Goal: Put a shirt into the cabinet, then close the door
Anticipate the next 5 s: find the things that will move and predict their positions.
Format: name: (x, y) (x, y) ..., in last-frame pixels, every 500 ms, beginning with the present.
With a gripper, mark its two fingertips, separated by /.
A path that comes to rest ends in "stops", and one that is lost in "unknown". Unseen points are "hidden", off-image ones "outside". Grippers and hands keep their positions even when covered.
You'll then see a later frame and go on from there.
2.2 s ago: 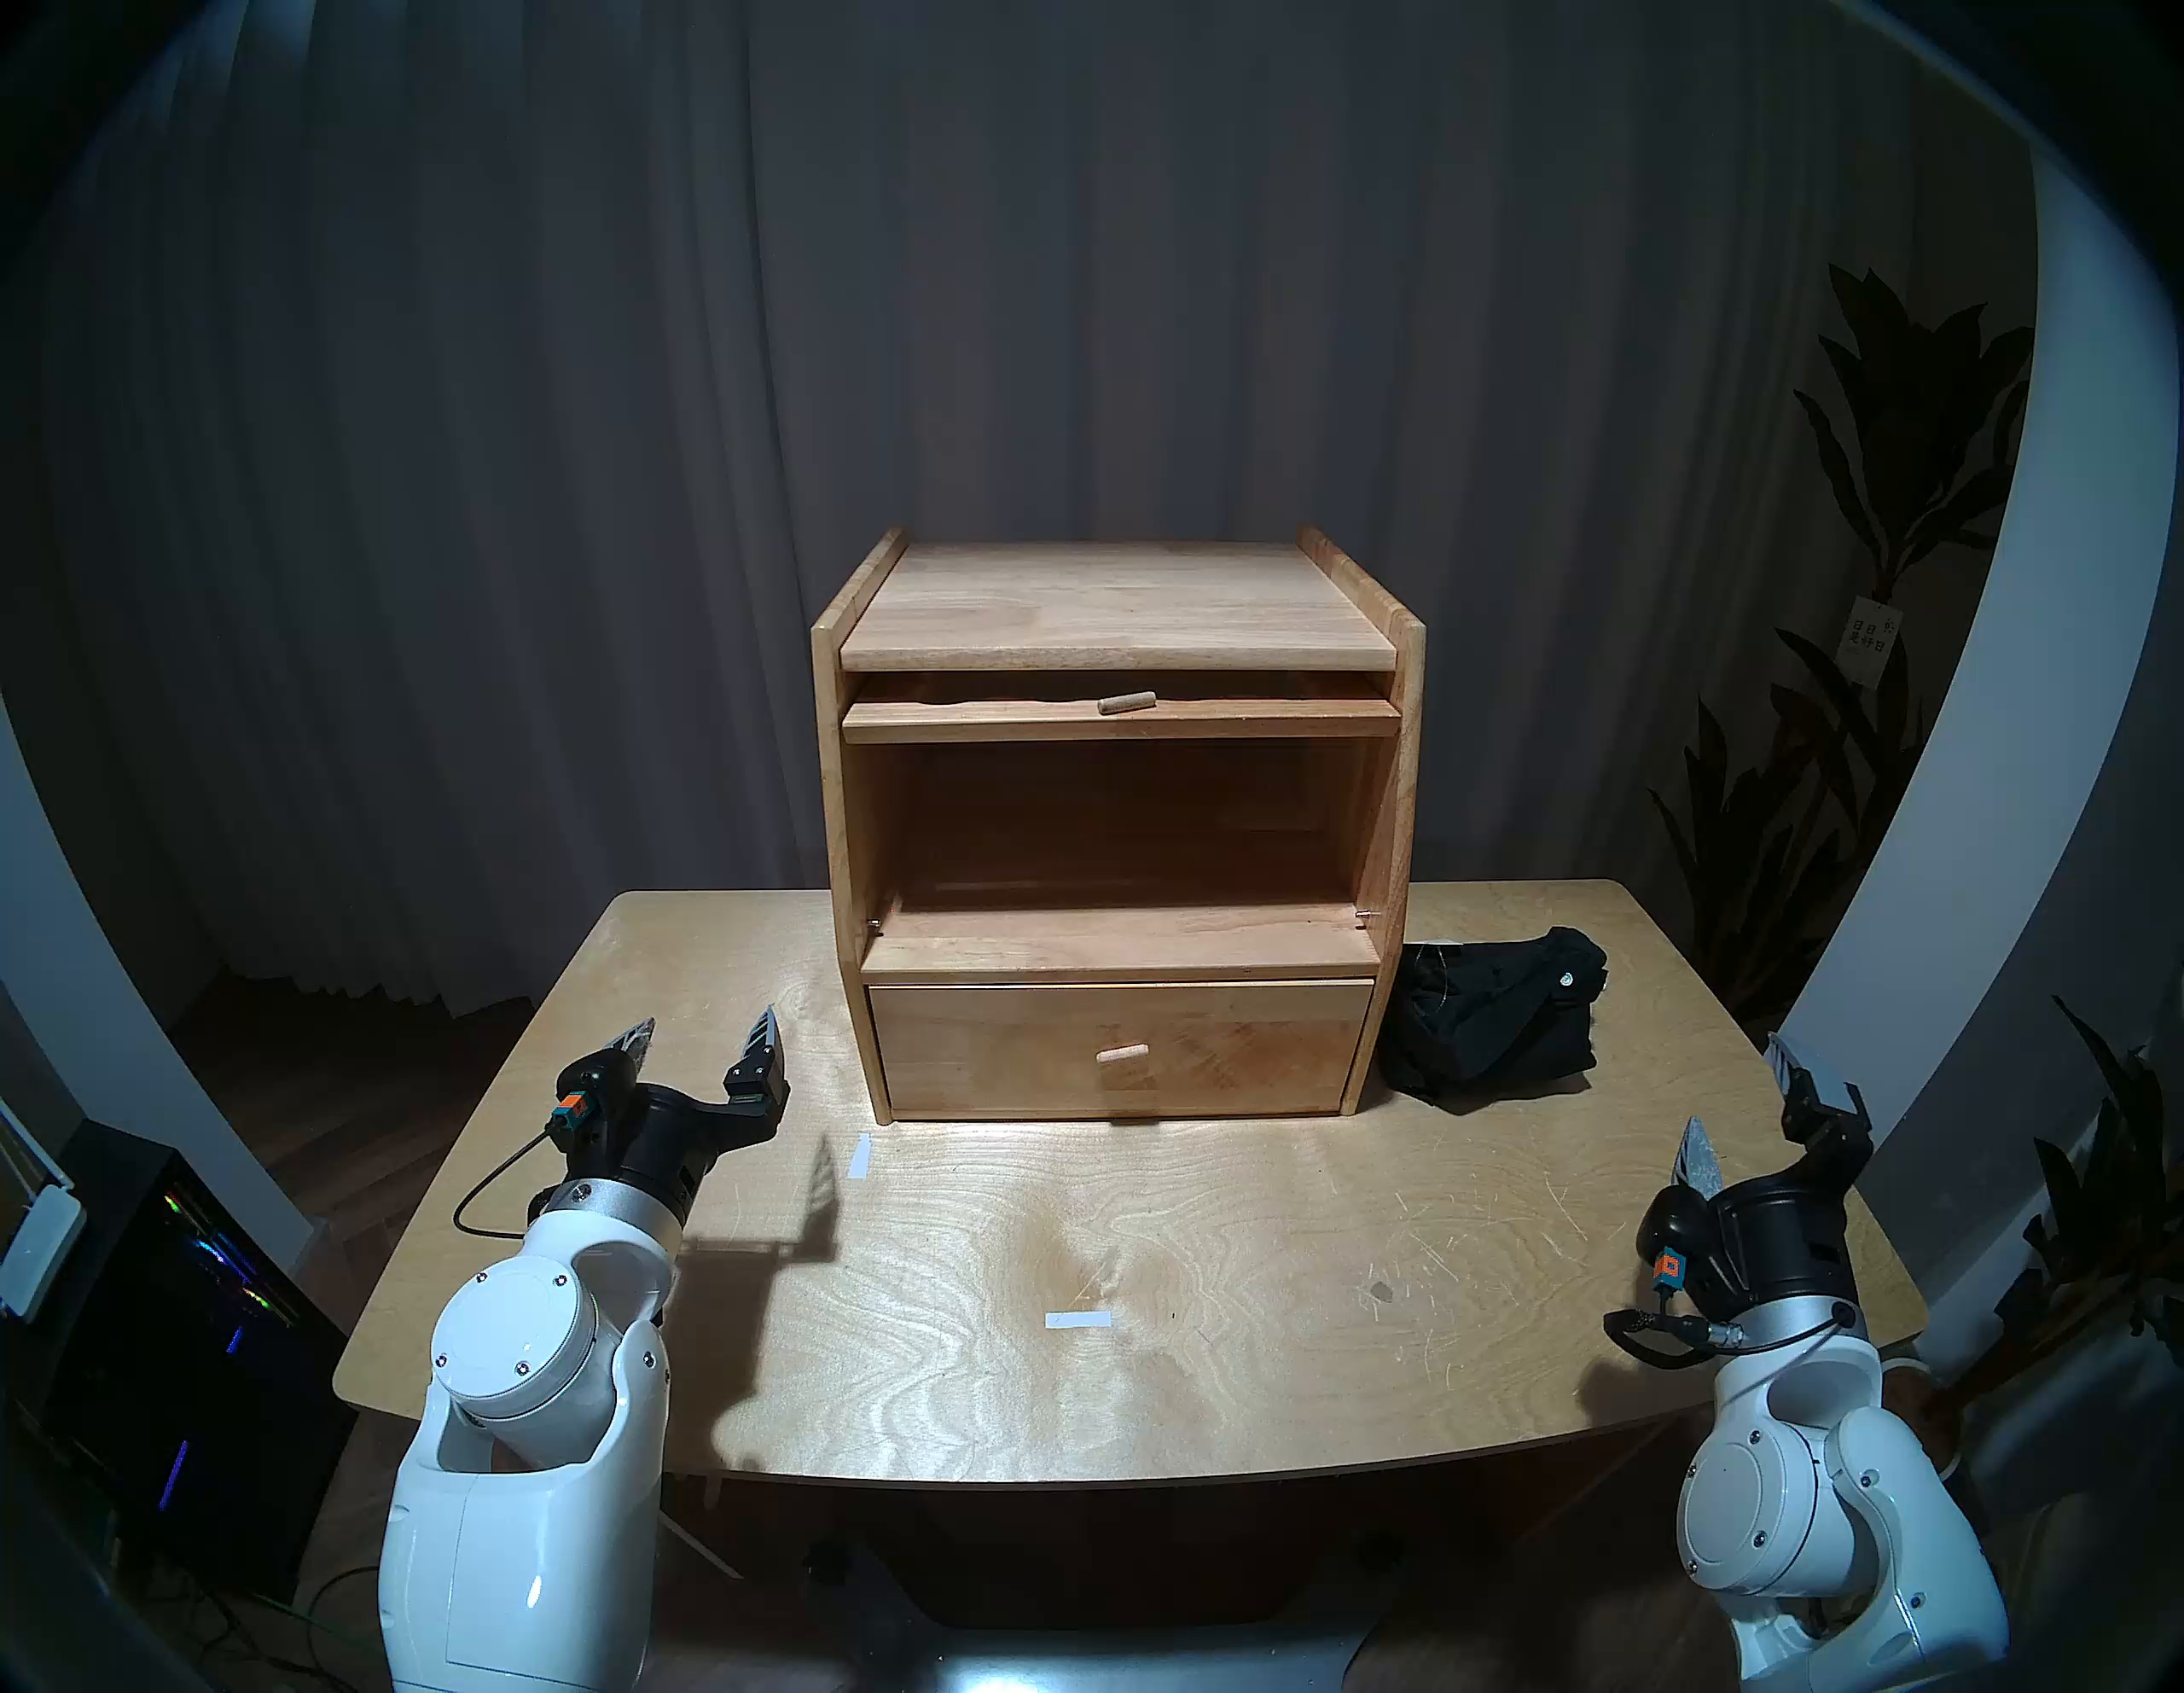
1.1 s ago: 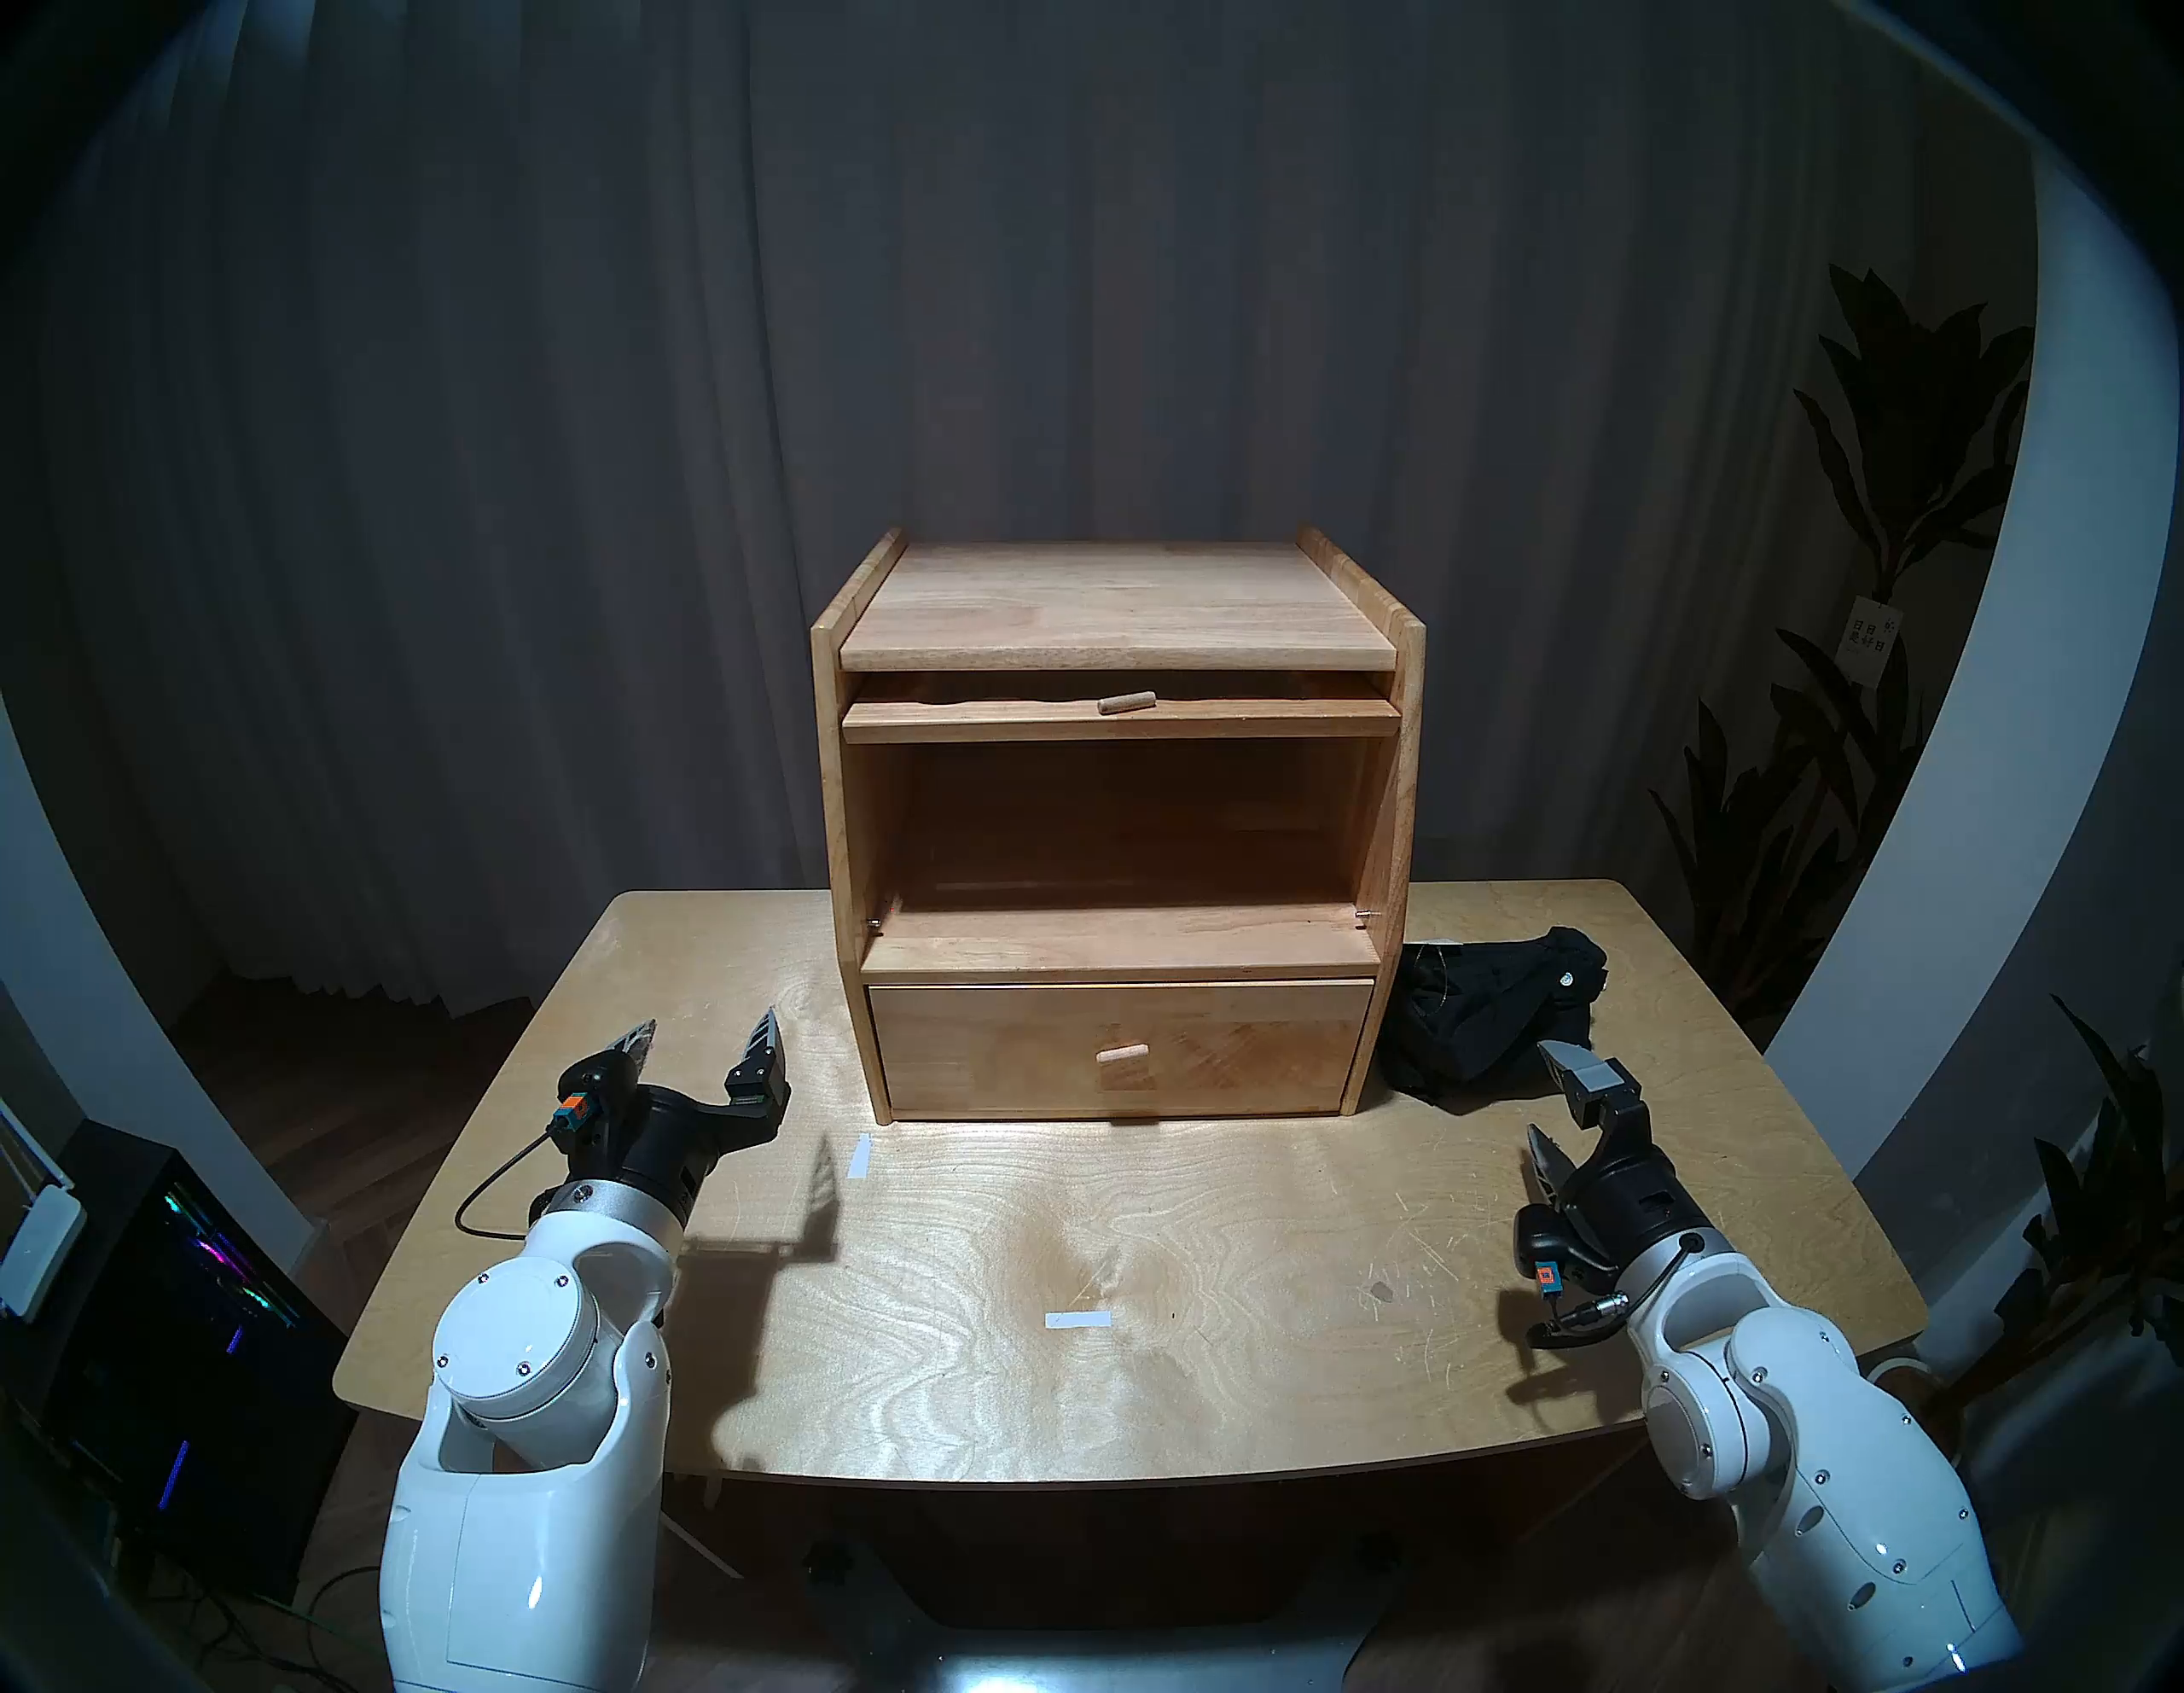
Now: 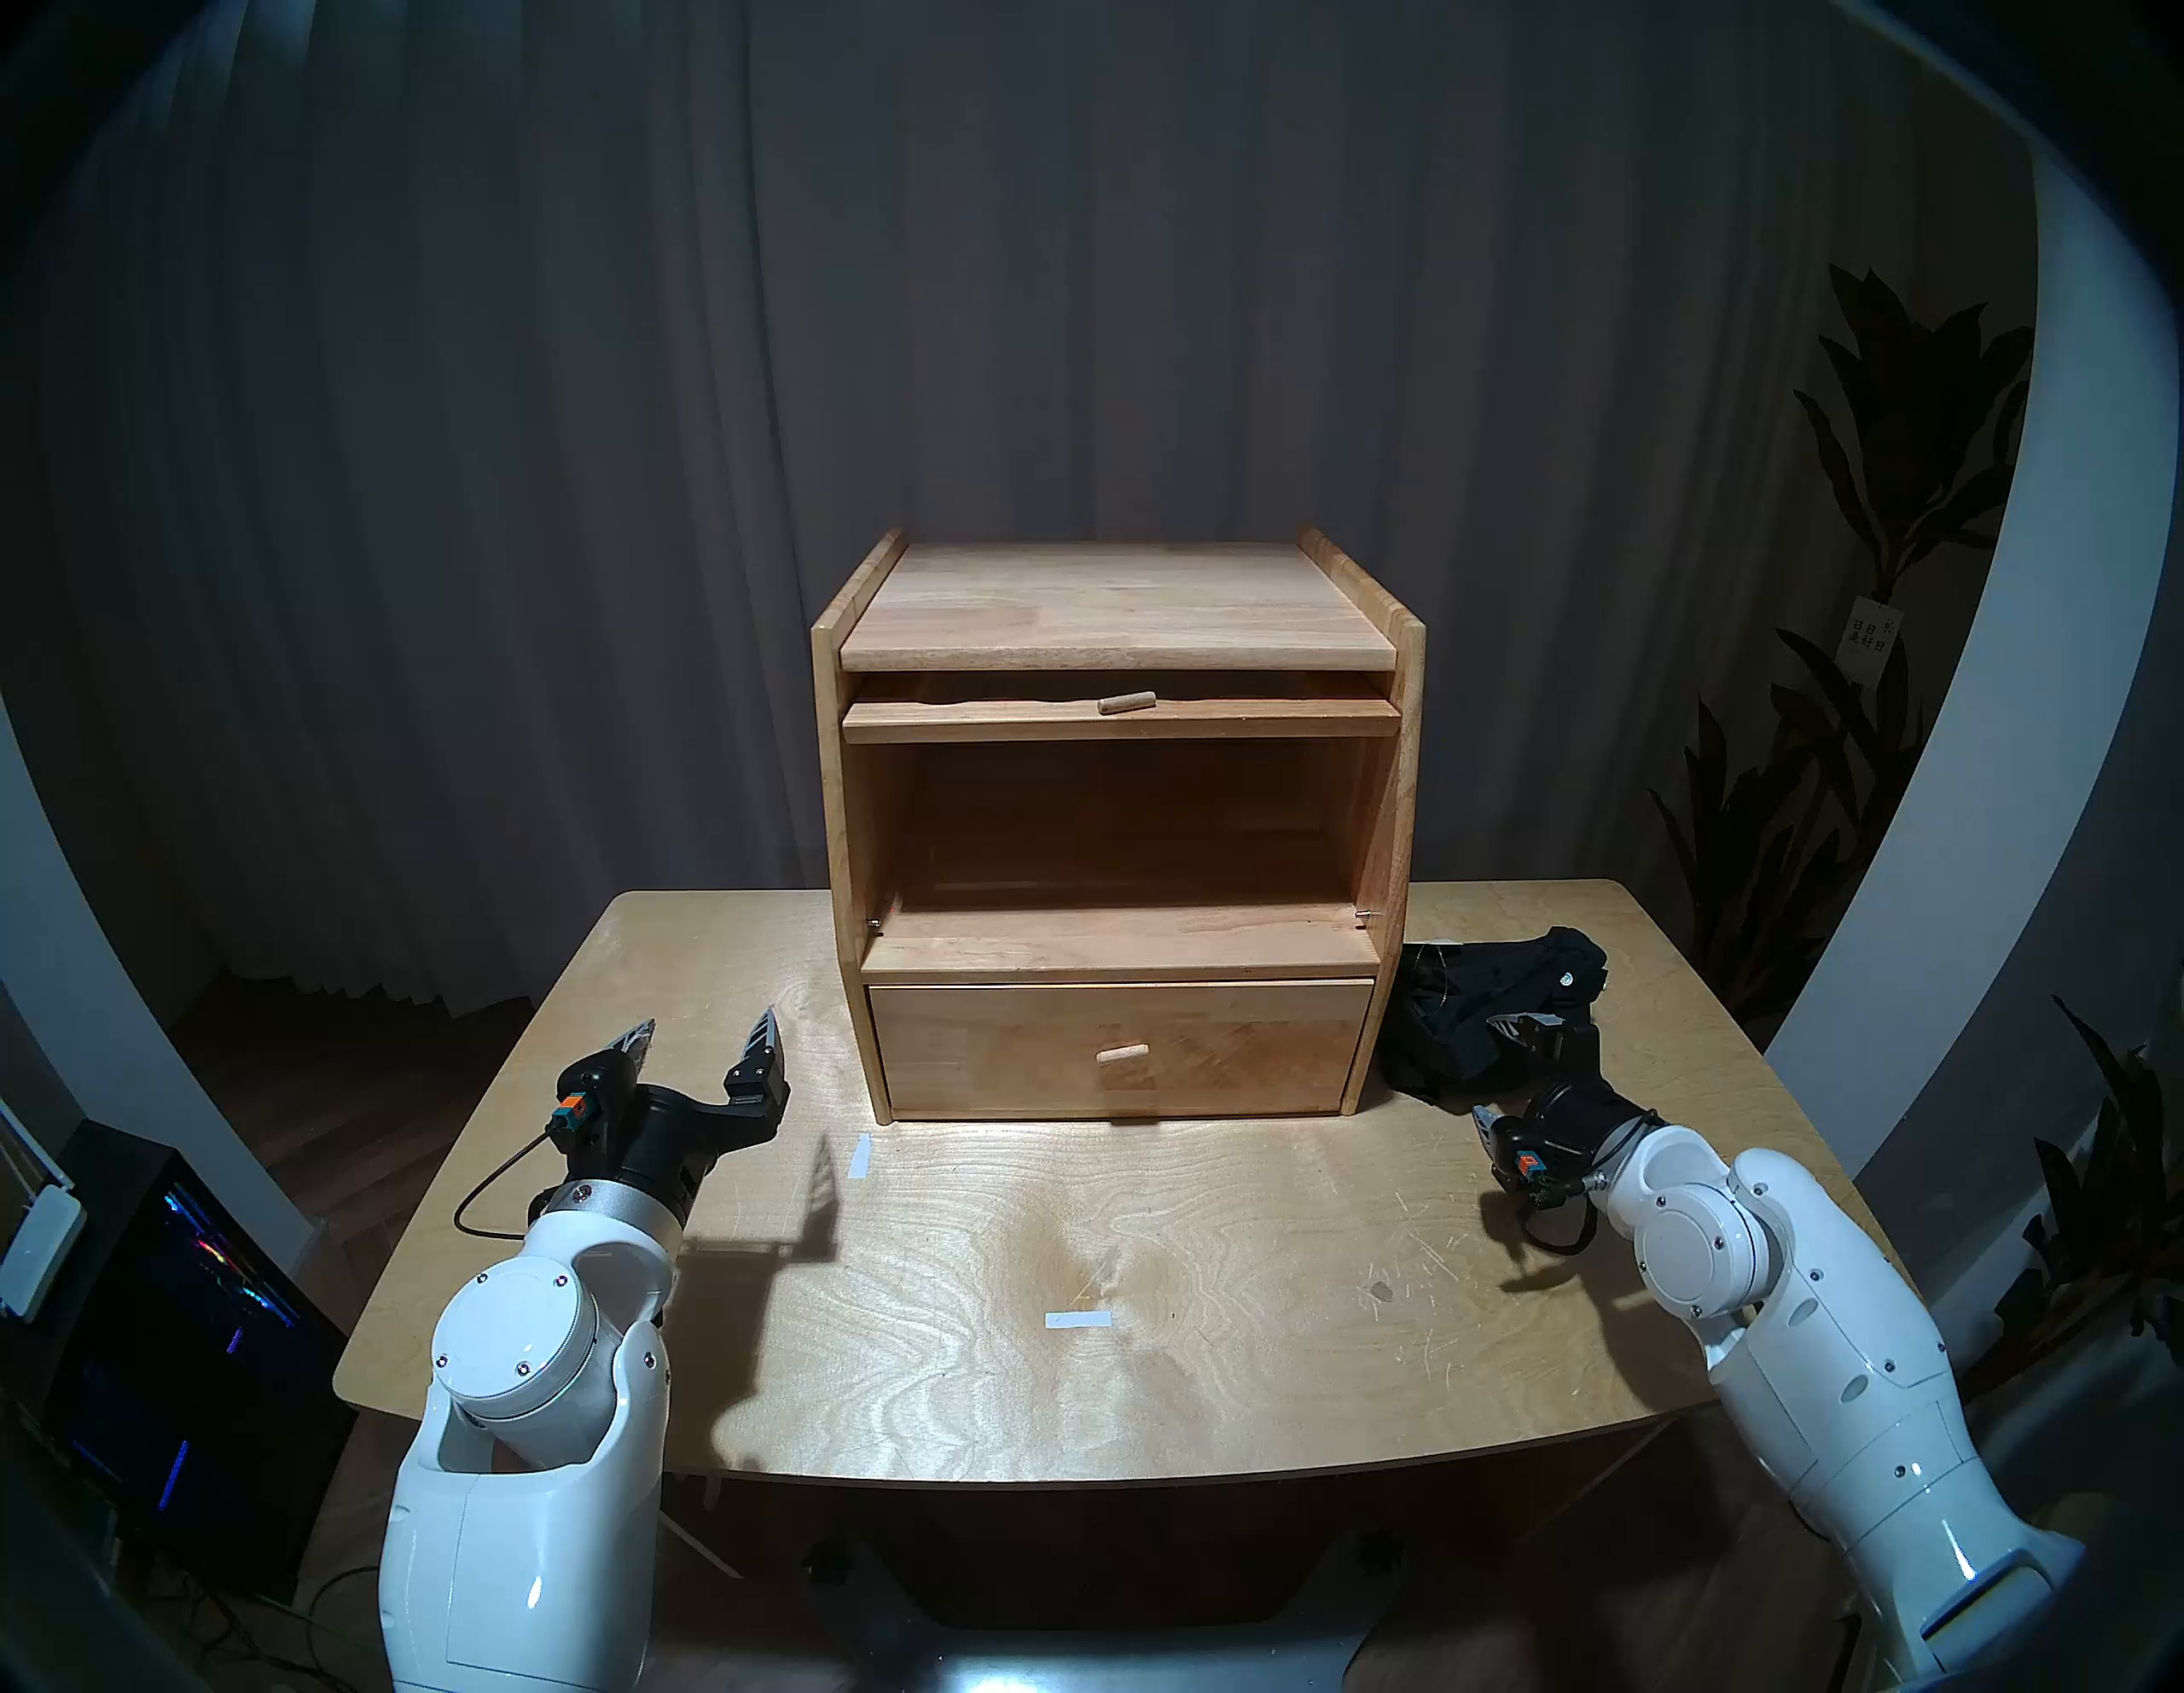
black shirt: (1491, 1017) (1491, 1014) (1484, 993) (1515, 887) (1545, 781) (1560, 678) (1553, 580) (1446, 612) (1407, 701) (1354, 774) (1228, 793)
robot's right gripper: (1475, 1018)/(1463, 1102) (1474, 985)/(1468, 1062) (1463, 974)/(1455, 1047) (1462, 956)/(1458, 964) (1565, 795)/(1559, 801) (1605, 651)/(1595, 657) (1611, 583)/(1598, 589) (1495, 629)/(1478, 634) (1445, 774)/(1432, 774) (1313, 809)/(1301, 808) (1199, 850)/(1189, 851)

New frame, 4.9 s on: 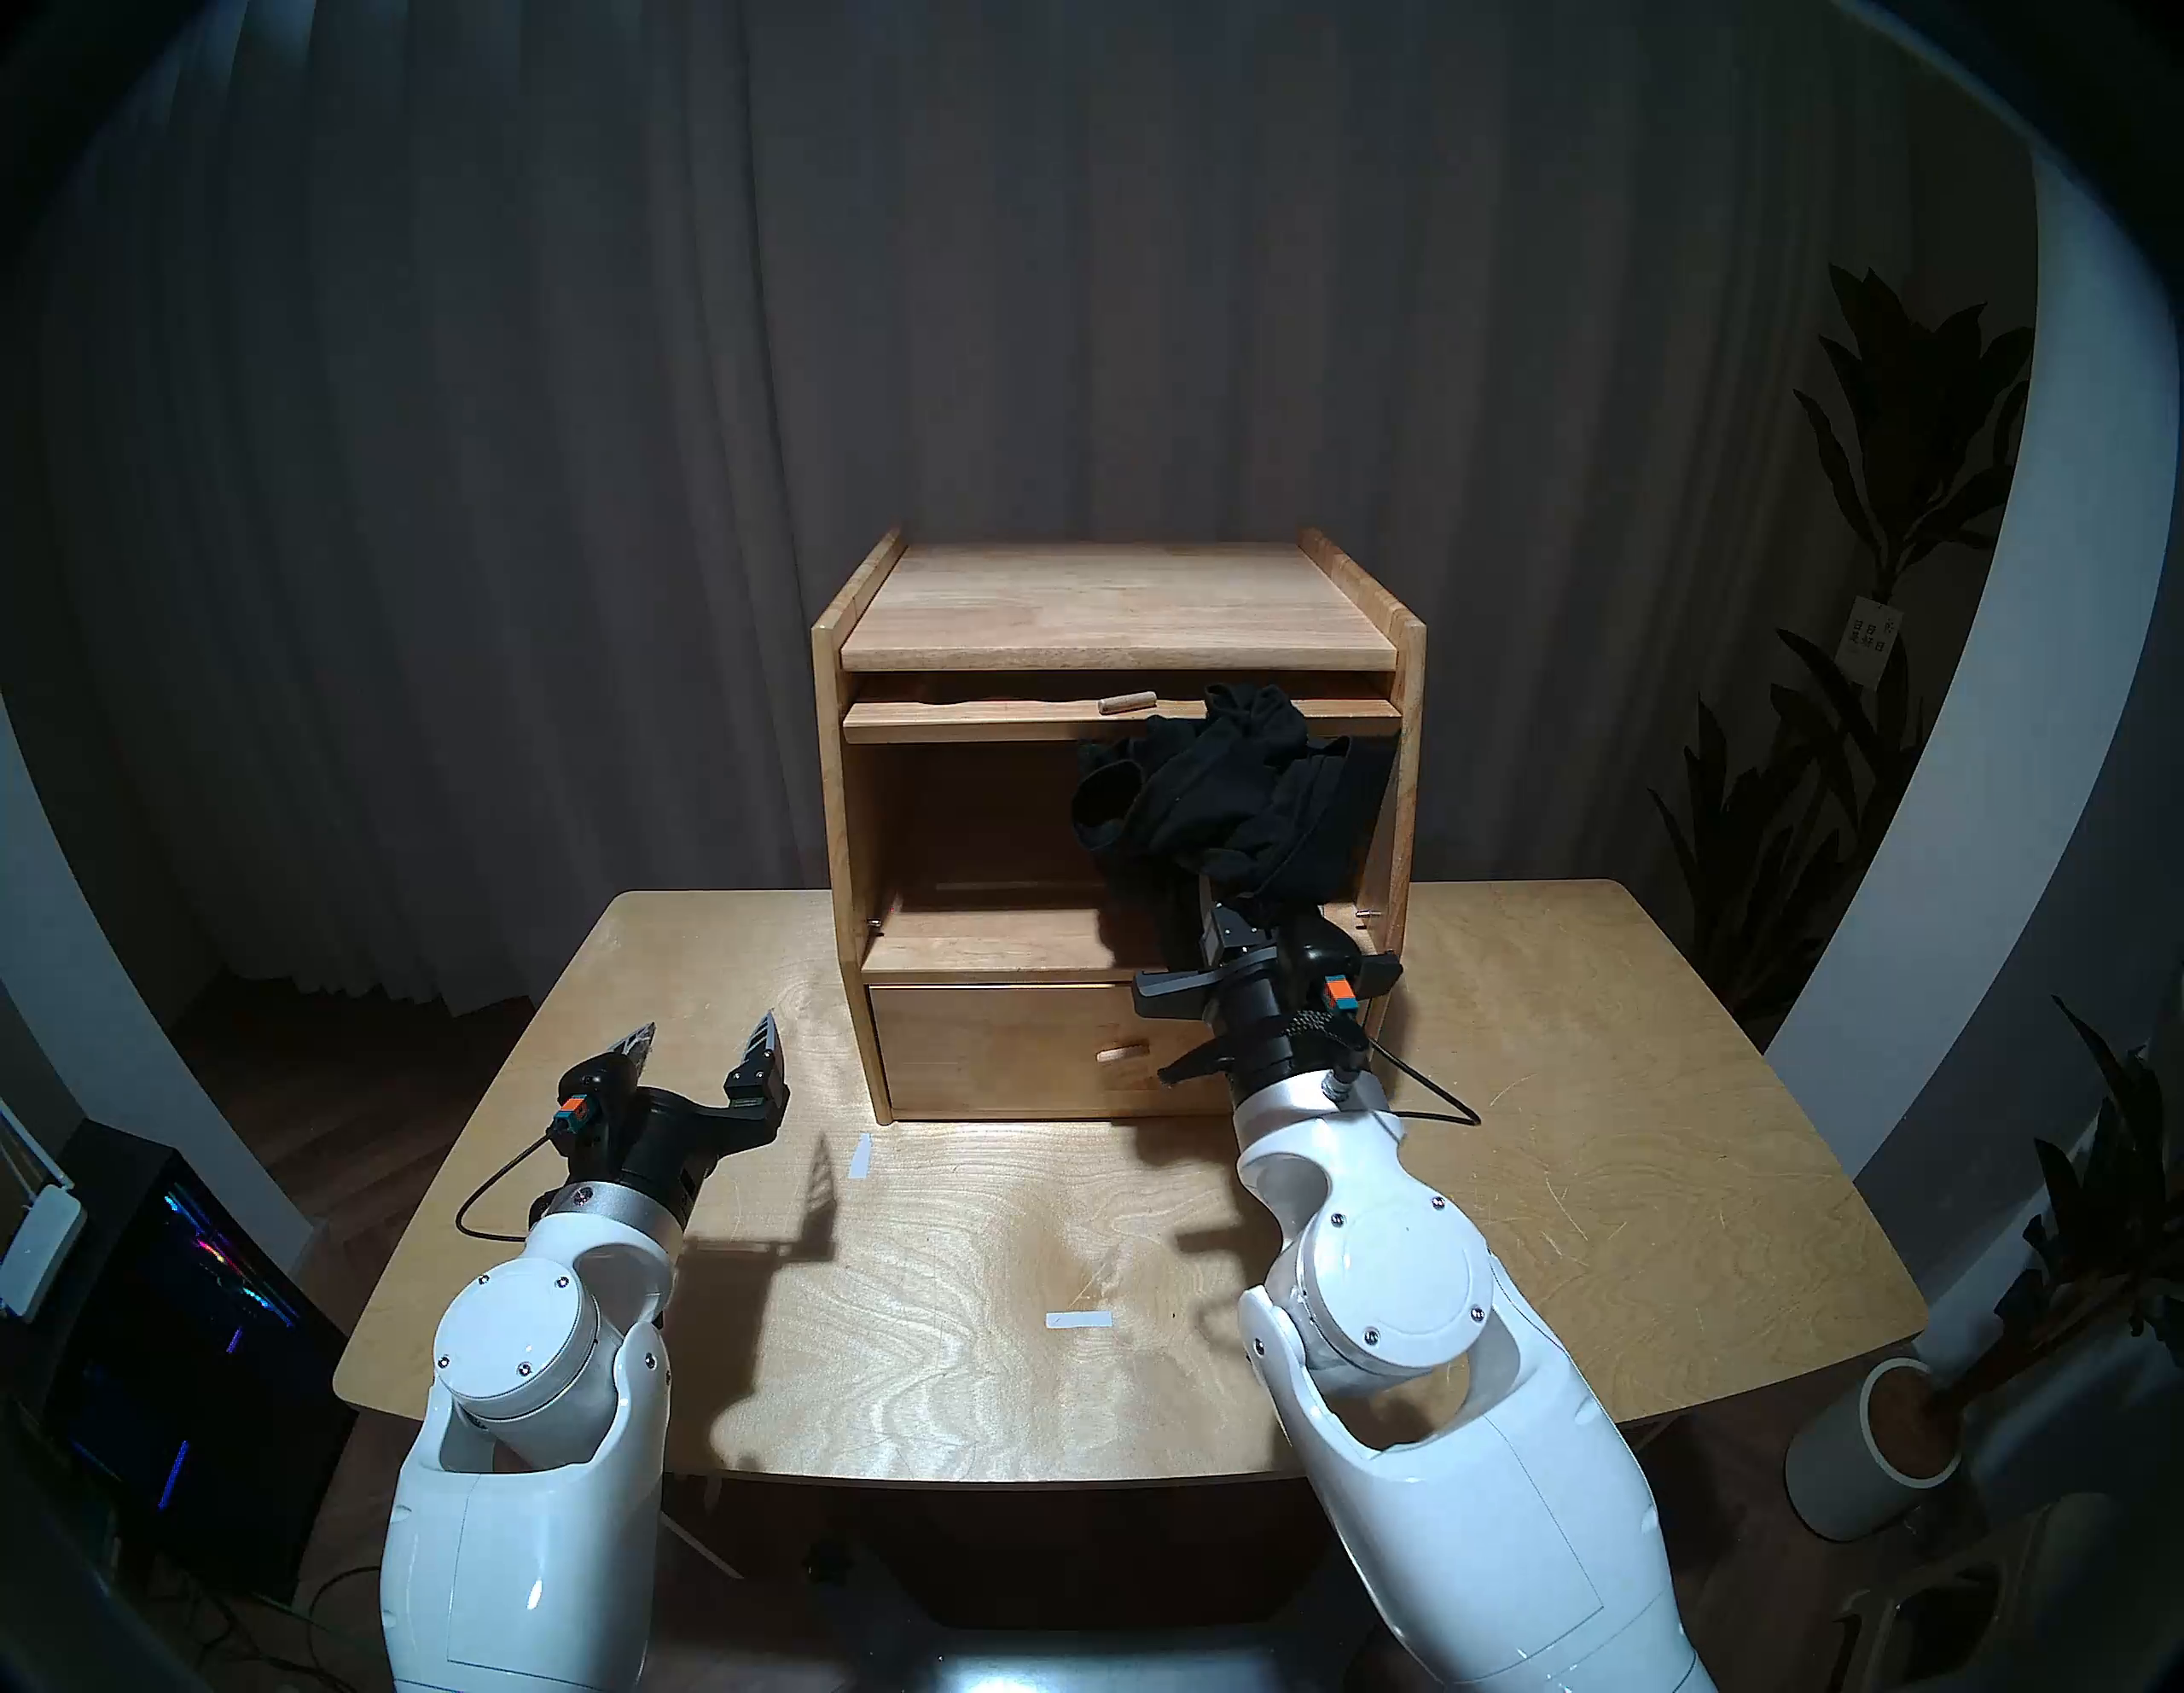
black shirt: (1235, 792) (1198, 795) (1197, 798) (1195, 796) (1194, 794) (1191, 789) (1183, 786) (1164, 788) (1155, 791) (1157, 802) (1159, 812)
robot's right gripper: (1212, 848)/(1201, 849) (1191, 830)/(1181, 832) (1176, 814)/(1167, 817) (1189, 787)/(1180, 789) (1202, 782)/(1194, 783) (1181, 759)/(1173, 759) (1156, 764)/(1148, 765) (1181, 774)/(1114, 786) (1200, 799)/(1105, 818) (1234, 817)/(1133, 835) (1226, 848)/(1130, 872)

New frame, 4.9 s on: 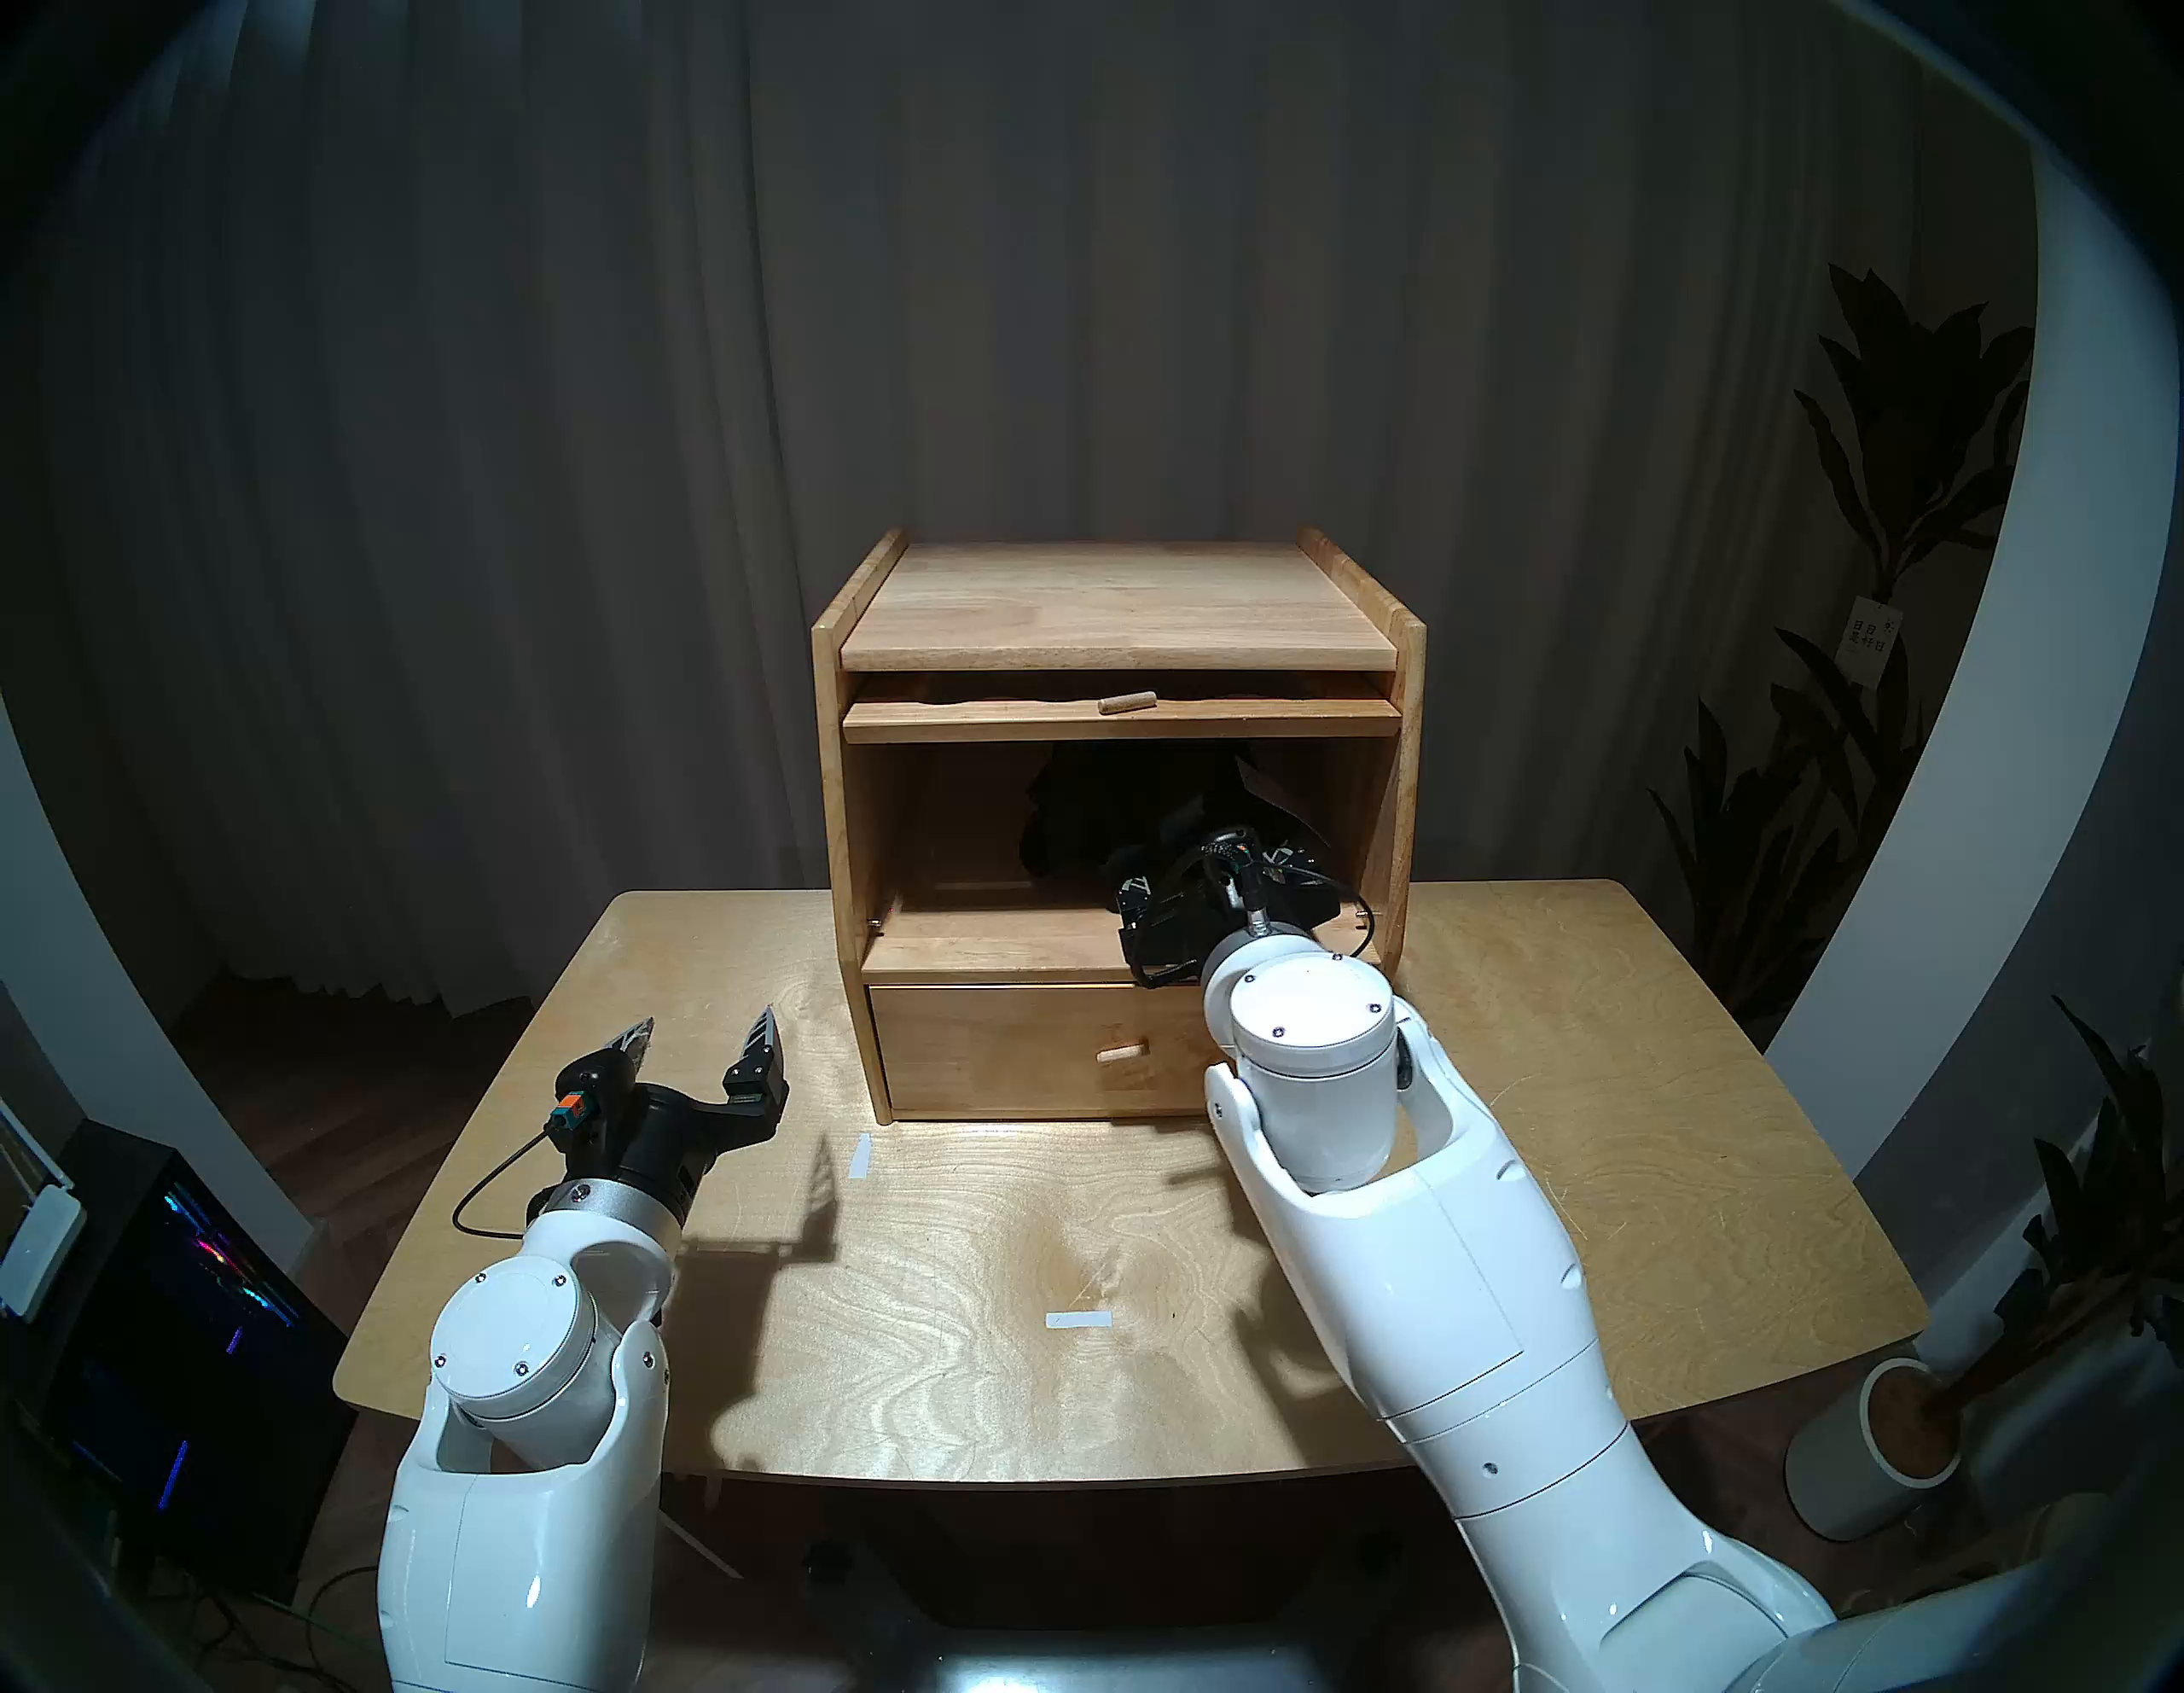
robot's right gripper: (1231, 851)/(1133, 874) (1153, 828)/(1148, 829) (1093, 810)/(1090, 812) (1025, 879)/(948, 954) (969, 938)/(913, 1054) (1047, 821)/(991, 948) (1238, 491)/(1145, 640) (1496, 333)/(1369, 482) (1605, 501)/(1494, 612) (1617, 812)/(1535, 892) (1735, 854)/(1646, 922)

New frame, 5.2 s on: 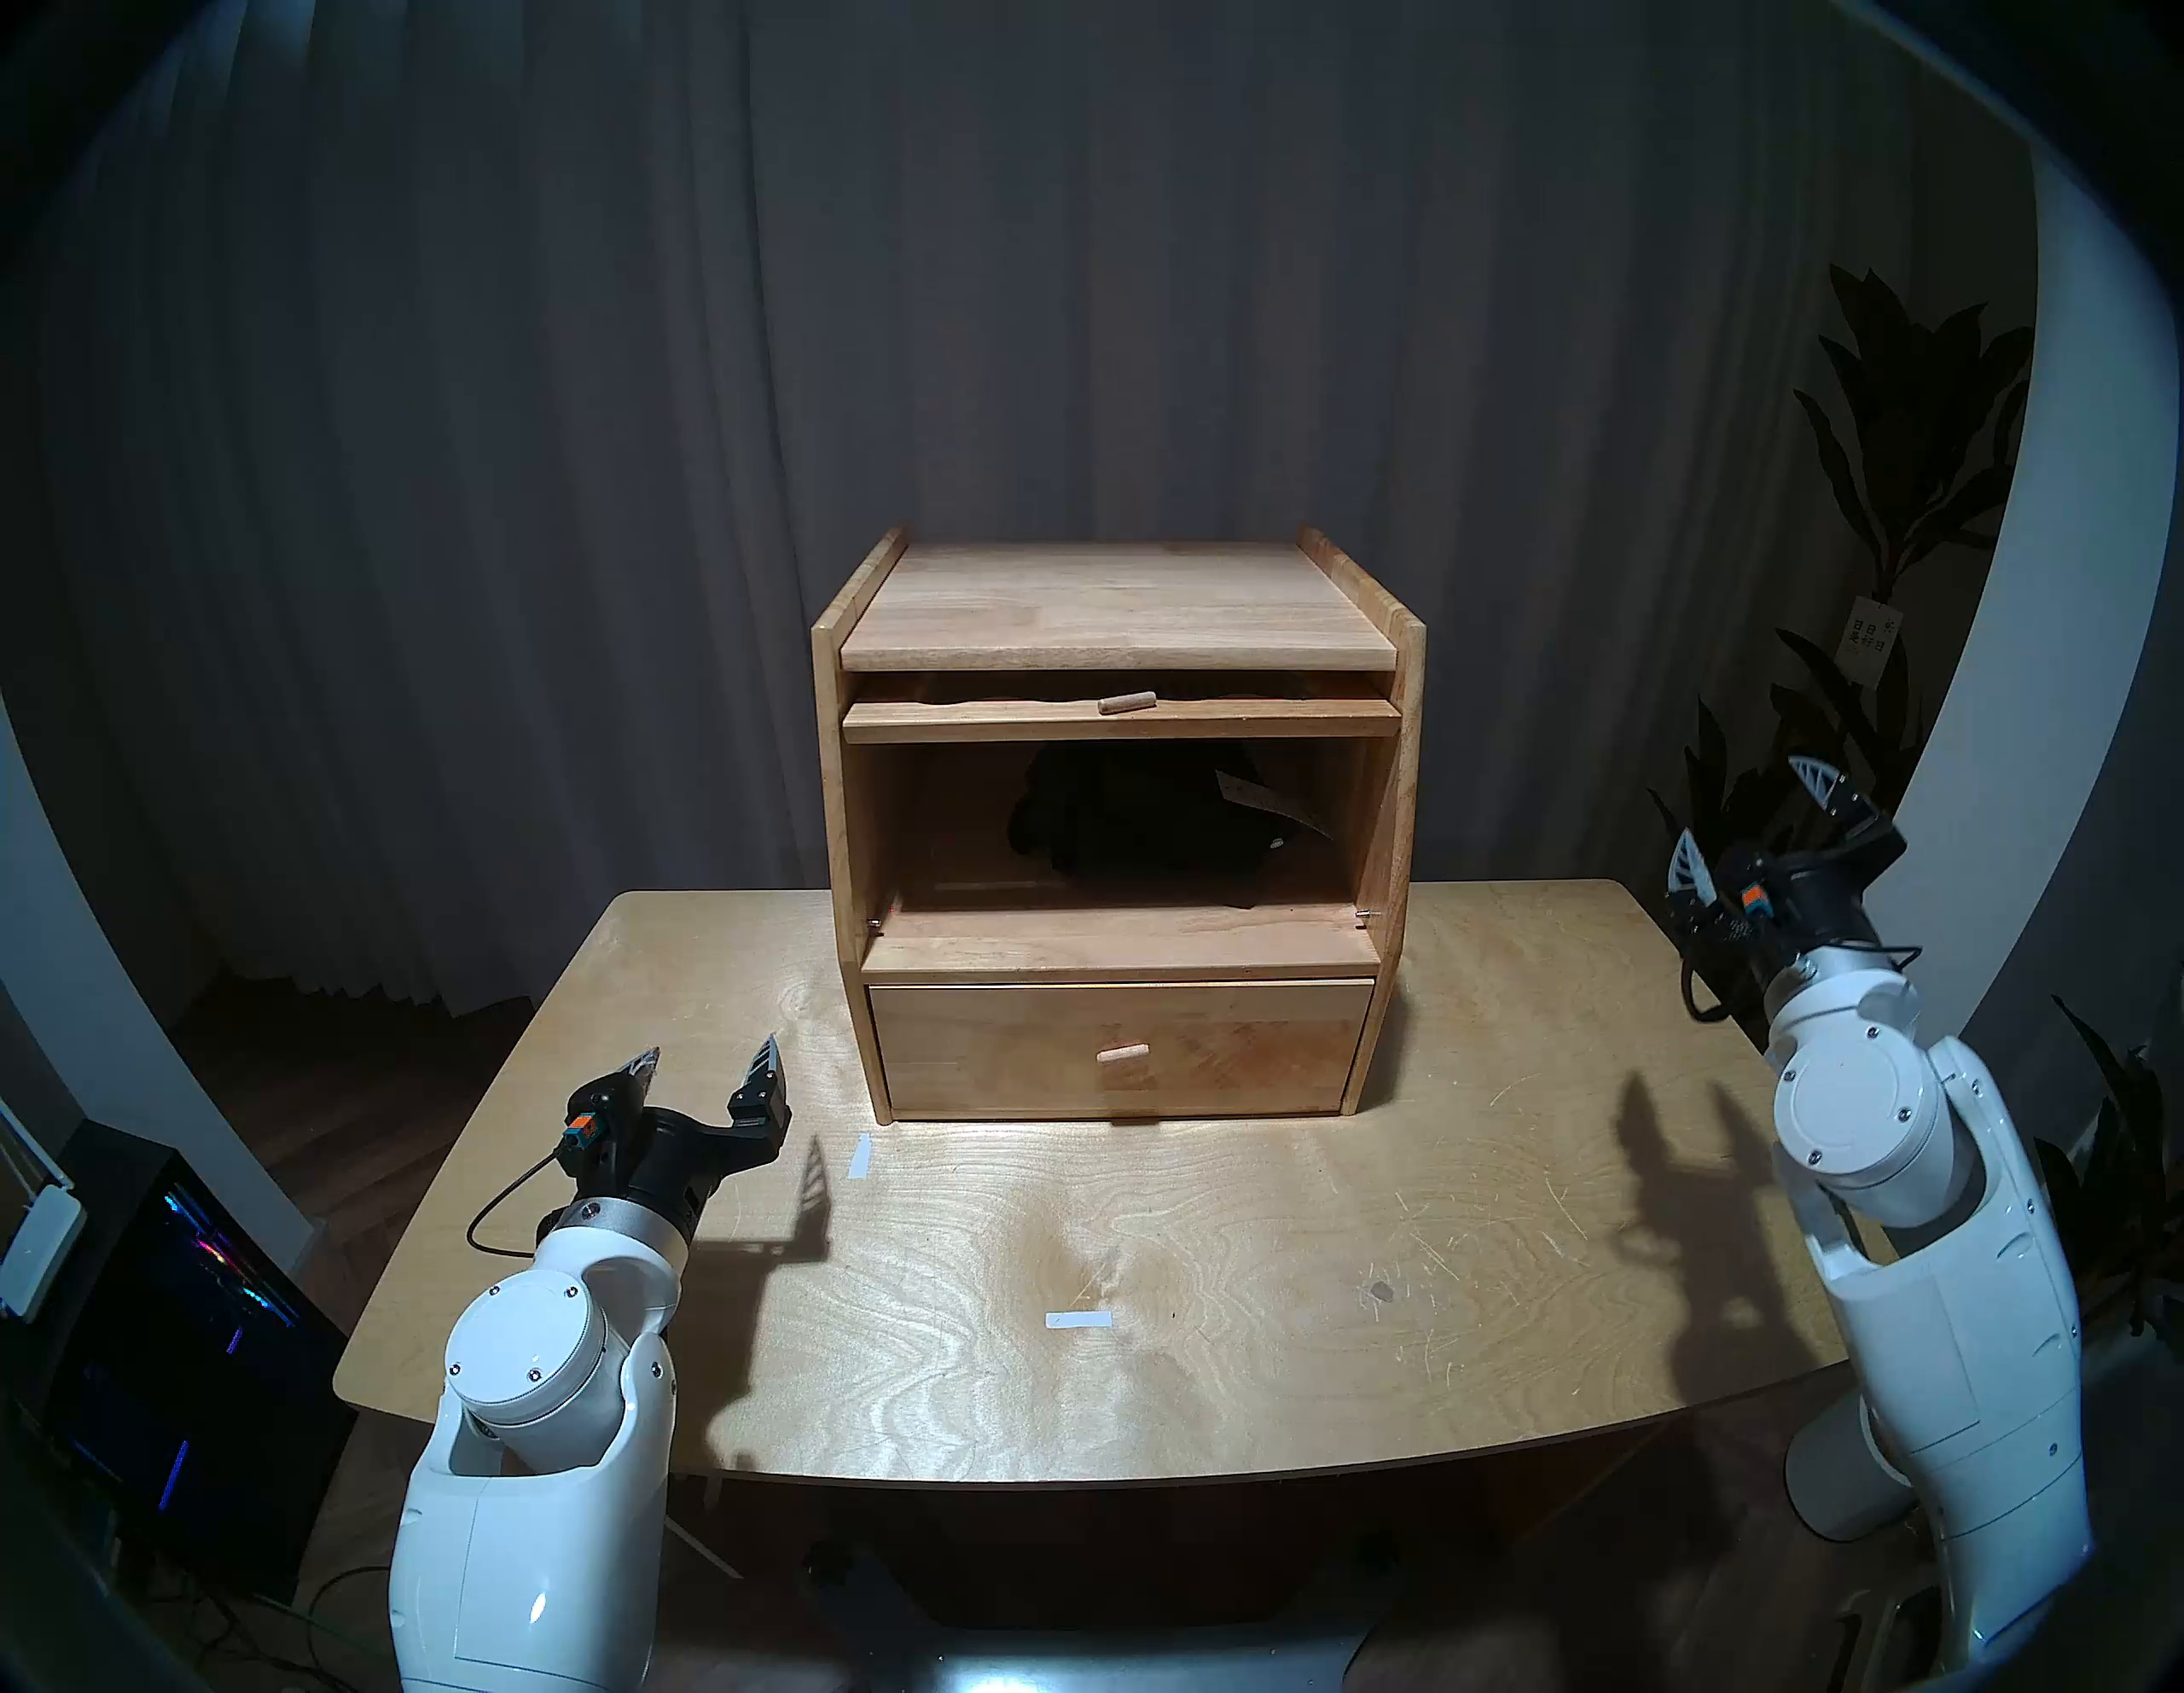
robot's left gripper: (655, 1056)/(756, 1046) (654, 1052)/(756, 1042) (654, 1050)/(756, 1040) (653, 1041)/(755, 1031) (651, 1033)/(753, 1023) (649, 1025)/(752, 1016) (649, 1026)/(752, 1017) (648, 1026)/(752, 1017) (639, 1015)/(746, 1009) (634, 862)/(754, 877) (745, 647)/(910, 739)
robot's right gripper: (1776, 749)/(1676, 816) (1843, 751)/(1736, 799) (1750, 769)/(1642, 804) (1742, 762)/(1633, 776) (1734, 741)/(1628, 741) (1662, 766)/(1558, 771) (1655, 808)/(1562, 841) (1603, 792)/(1522, 839) stops

